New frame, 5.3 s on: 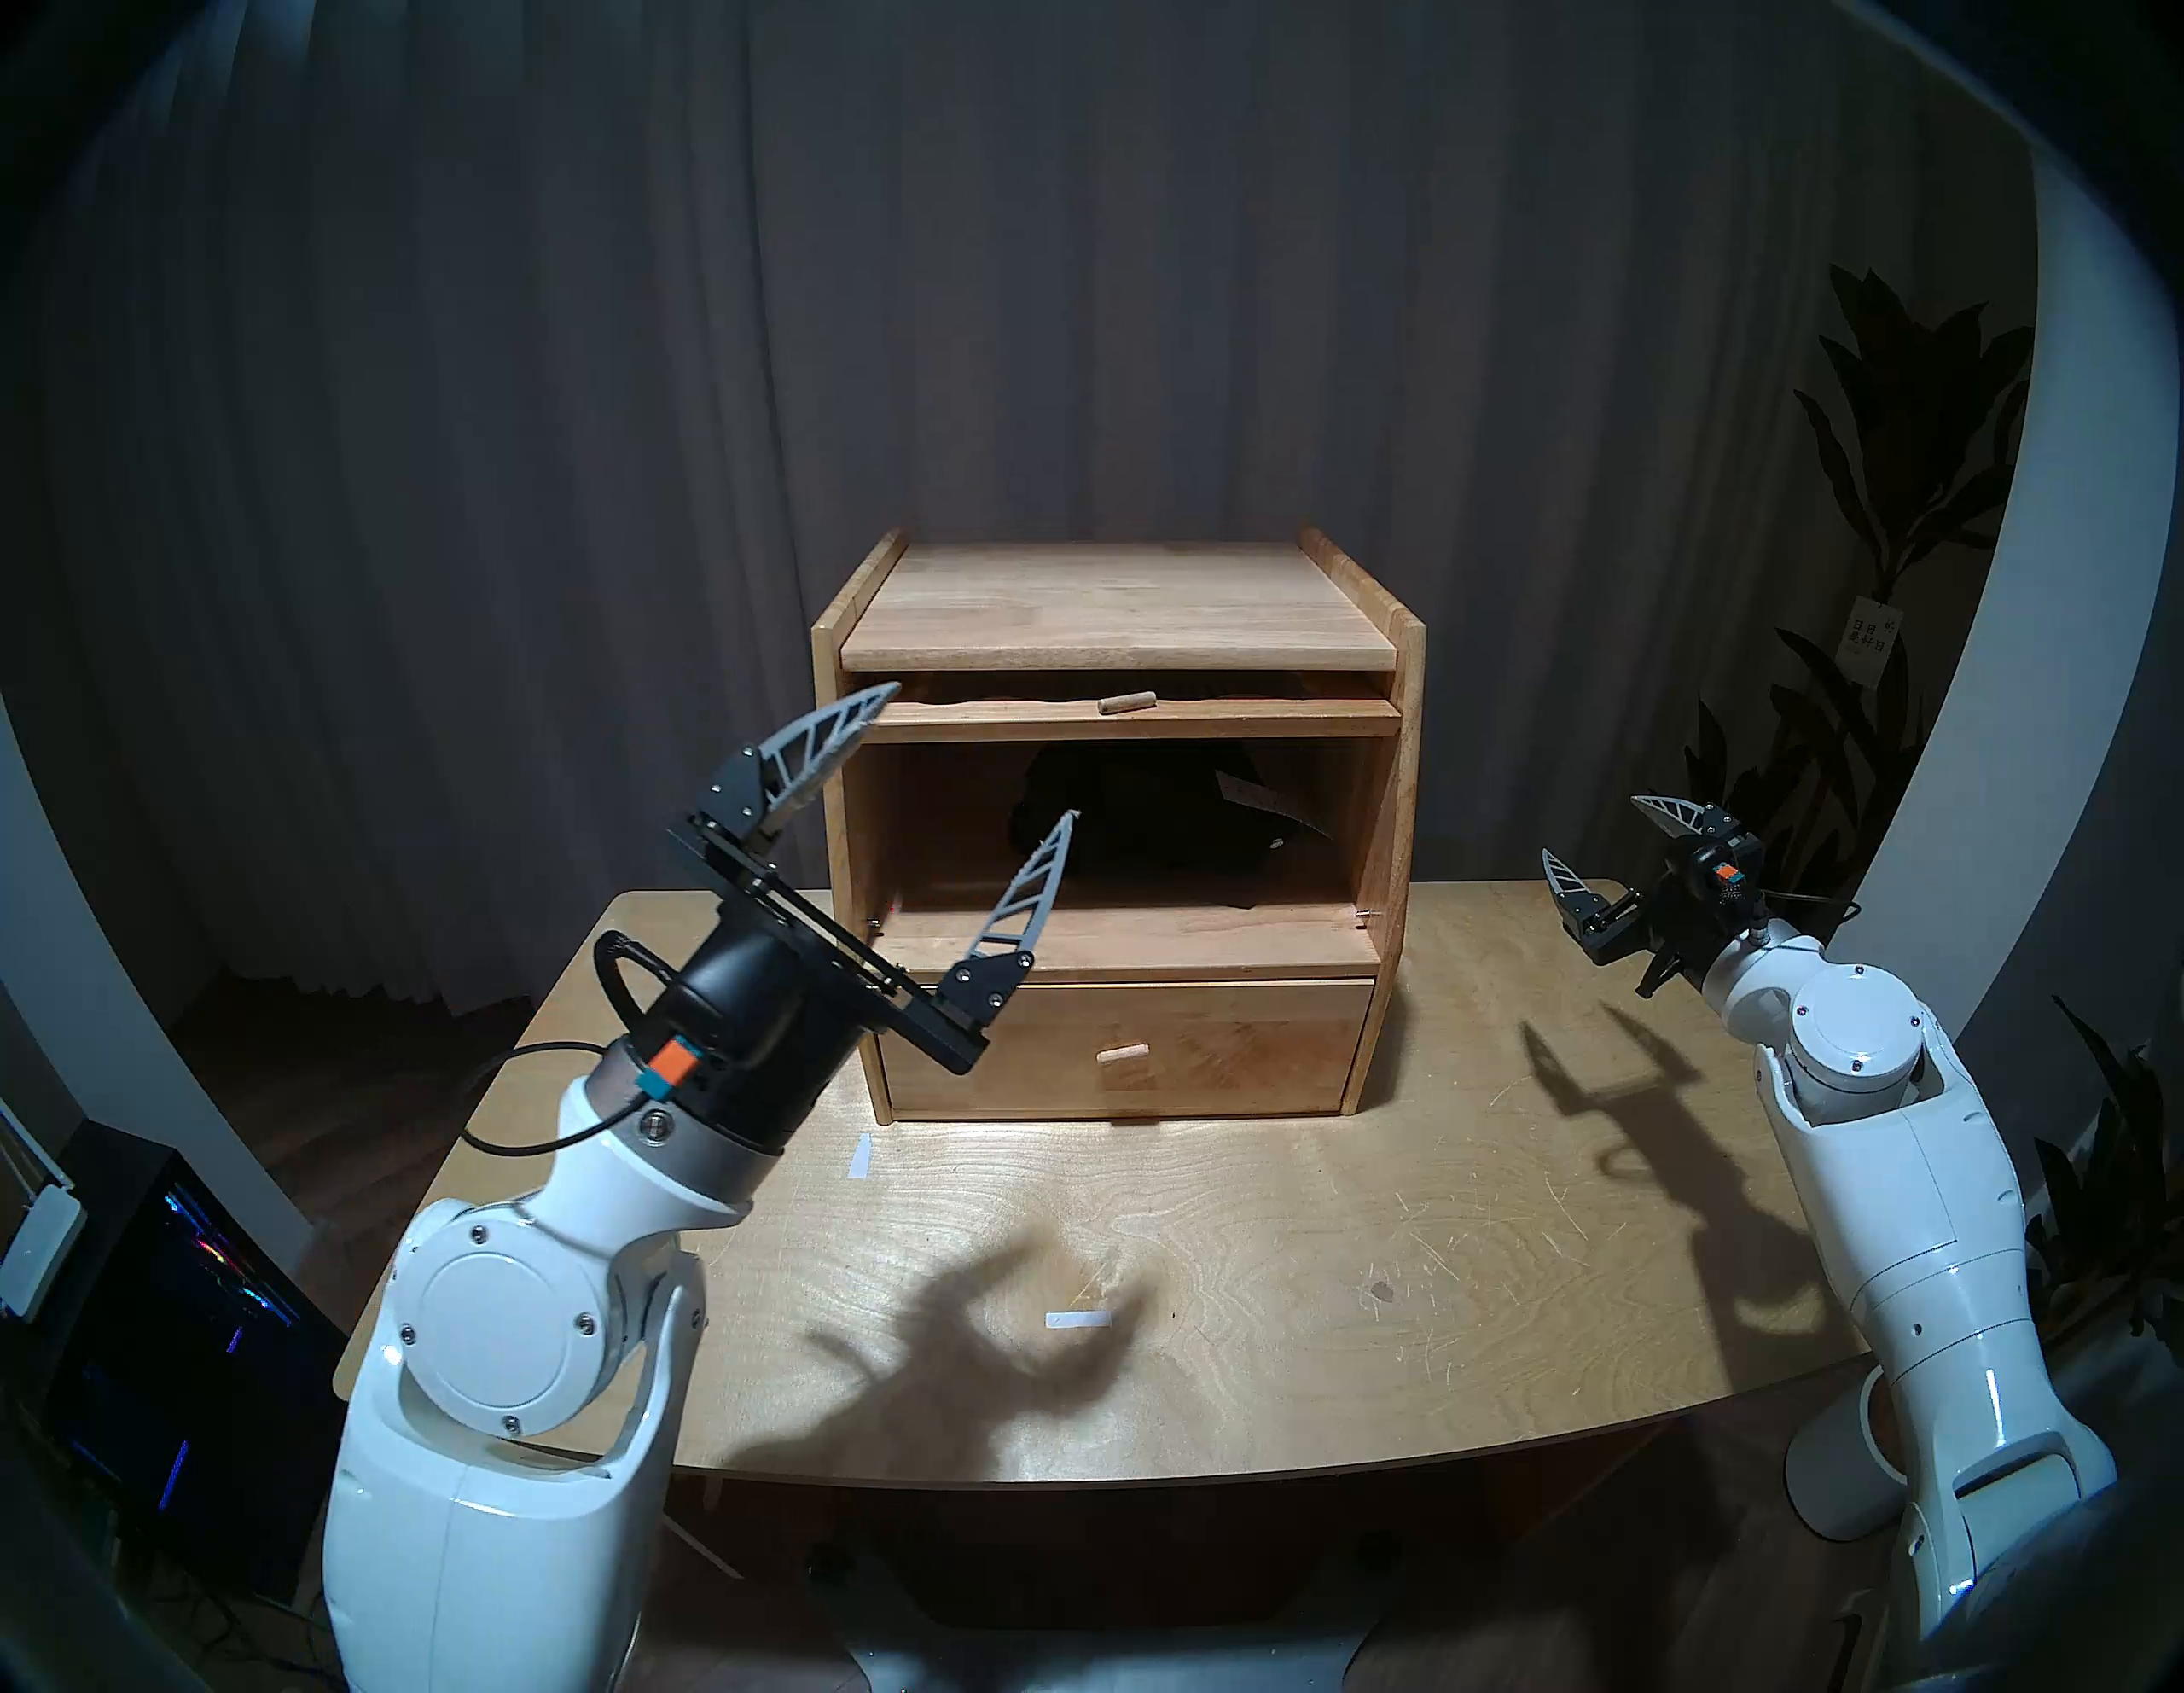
robot's left gripper: (893, 700)/(1045, 813) (1026, 707)/(1141, 834) (1007, 670)/(1084, 792) (856, 680)/(930, 786) (826, 730)/(887, 849) (965, 705)/(1019, 832) (1010, 709)/(1050, 817) (884, 670)/(916, 774) (920, 699)/(942, 815) (991, 691)/(1004, 800) (972, 662)/(989, 771)

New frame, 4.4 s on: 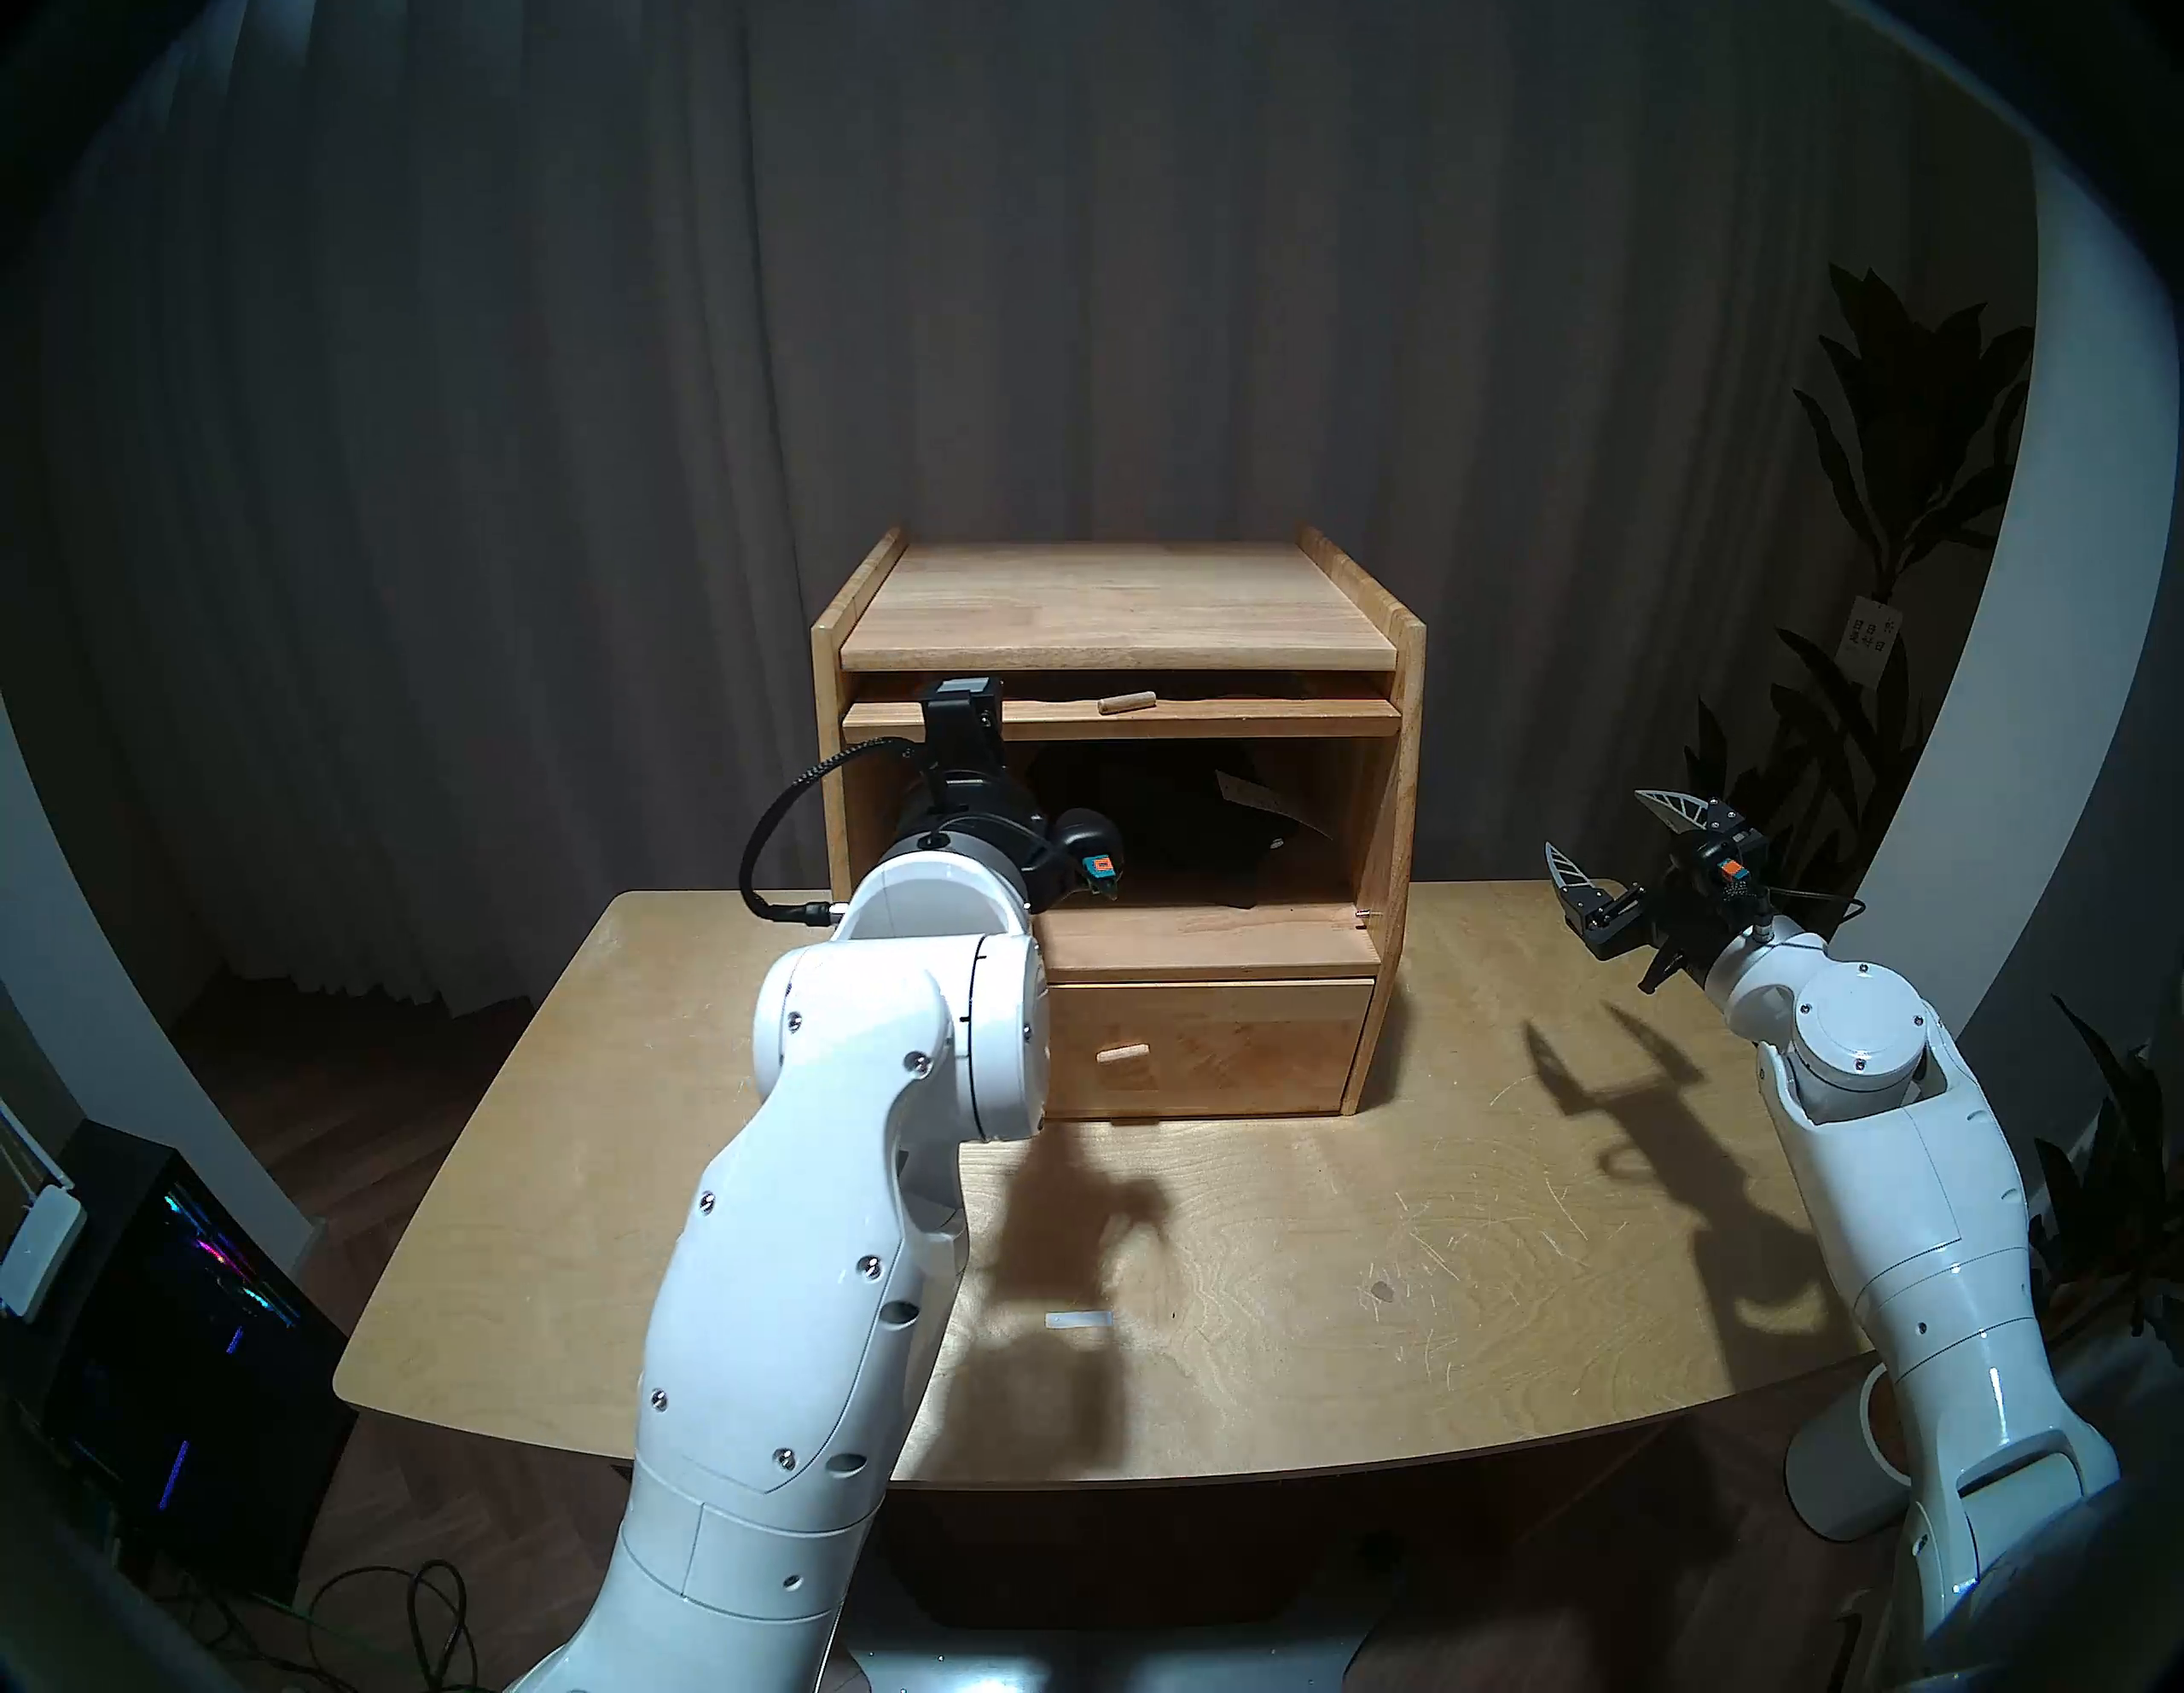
robot's left gripper: (984, 694)/(999, 805) (978, 662)/(994, 771) (996, 683)/(1009, 792) (1036, 702)/(1043, 802) (1008, 689)/(1020, 785) (1002, 644)/(1016, 730) (1006, 685)/(1010, 712) (997, 716)/(1002, 742) (973, 768)/(979, 790) (928, 865)/(930, 869) (918, 916)/(932, 965)

